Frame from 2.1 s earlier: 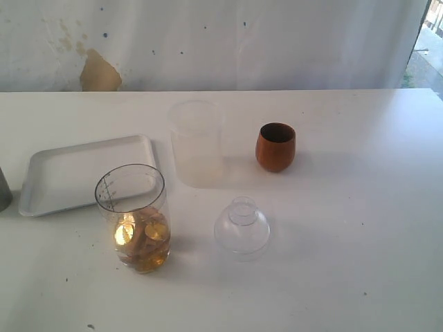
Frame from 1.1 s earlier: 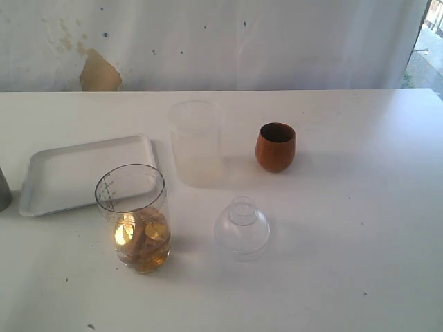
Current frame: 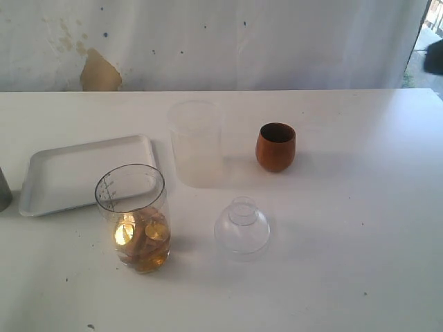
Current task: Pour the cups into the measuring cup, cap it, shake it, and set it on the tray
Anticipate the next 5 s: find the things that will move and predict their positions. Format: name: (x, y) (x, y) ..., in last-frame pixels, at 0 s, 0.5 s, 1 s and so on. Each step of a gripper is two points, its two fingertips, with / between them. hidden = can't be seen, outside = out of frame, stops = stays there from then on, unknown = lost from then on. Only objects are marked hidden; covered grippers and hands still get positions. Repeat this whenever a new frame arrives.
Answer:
clear domed shaker lid: (242, 228) (242, 228) (242, 228) (242, 228) (245, 229) (249, 215) (221, 182) (148, 173) (140, 175) (133, 167) (132, 167)
robot's right gripper: (429, 58)/outside (265, 187)/(307, 170) (226, 206)/(266, 189) (226, 212)/(262, 197) (230, 213)/(259, 200) (240, 217)/(265, 206) (185, 141)/(216, 135) (129, 143)/(165, 137) (125, 147)/(159, 141) (116, 136)/(151, 131) (113, 136)/(148, 132)

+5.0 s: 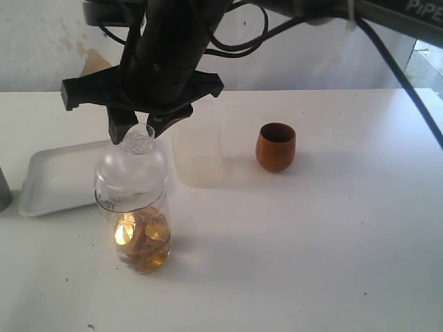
clear domed shaker lid: (132, 167) (132, 170) (132, 174) (132, 176) stops
robot's right gripper: (112, 137)/(147, 132) (111, 142)/(146, 134) (108, 149)/(142, 140) (113, 152)/(146, 140) (112, 156)/(150, 140) (105, 127)/(149, 112) (108, 132)/(108, 132) (112, 151)/(112, 150) (121, 130)/(121, 130) (119, 144)/(119, 144) (121, 145)/(121, 145)

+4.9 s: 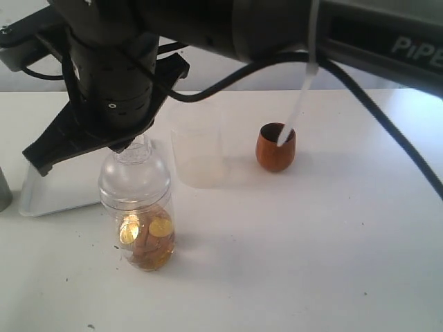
robot's right gripper: (120, 145)/(121, 145) (120, 146)/(120, 146) (128, 134)/(128, 134) (130, 148)/(130, 148) (129, 157)/(129, 157) (126, 155)/(126, 155) (106, 101)/(112, 98) (61, 92)/(143, 49) (14, 142)/(107, 85) (119, 207)/(183, 158) (149, 237)/(204, 191)

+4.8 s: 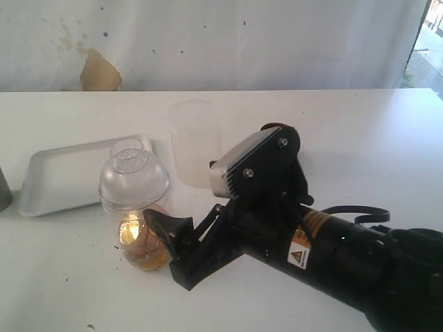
clear domed shaker lid: (135, 180) (135, 180) (132, 177) (129, 174) (127, 172) (135, 131) (143, 91) (125, 80) (88, 80) (148, 68) (207, 57)
clear measuring cup with amber contents: (140, 219) (140, 219) (138, 218) (136, 214) (135, 212) (142, 183) (149, 154) (134, 156) (107, 152) (174, 128) (240, 104)
robot's right gripper: (150, 216)/(209, 171) (139, 234)/(191, 187) (118, 230)/(169, 188) (104, 225)/(153, 186) (99, 216)/(149, 178) (100, 215)/(145, 180) (107, 148)/(163, 124) (81, 152)/(146, 122) (68, 148)/(134, 113) (213, 34)/(274, 4) (264, 84)/(305, 45)

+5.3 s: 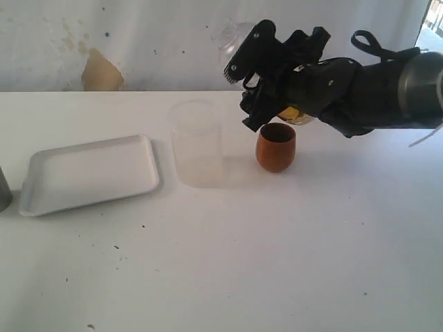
clear domed shaker lid: (243, 50) (237, 71) (235, 83) (235, 79) (233, 76) (232, 73) (233, 70) (240, 67) (241, 67) (239, 68) (237, 70)
clear measuring cup with amber contents: (280, 90) (290, 85) (291, 88) (292, 78) (289, 70) (287, 61) (288, 53) (297, 49) (297, 45) (292, 42) (287, 39)
robot's right gripper: (250, 93)/(282, 52) (263, 105)/(275, 57) (263, 107)/(272, 60) (268, 100)/(271, 53) (267, 94)/(267, 47) (265, 84)/(261, 37) (263, 80)/(256, 33) (277, 75)/(271, 29) (274, 72)/(263, 27) (275, 71)/(263, 27) (270, 69)/(254, 27)

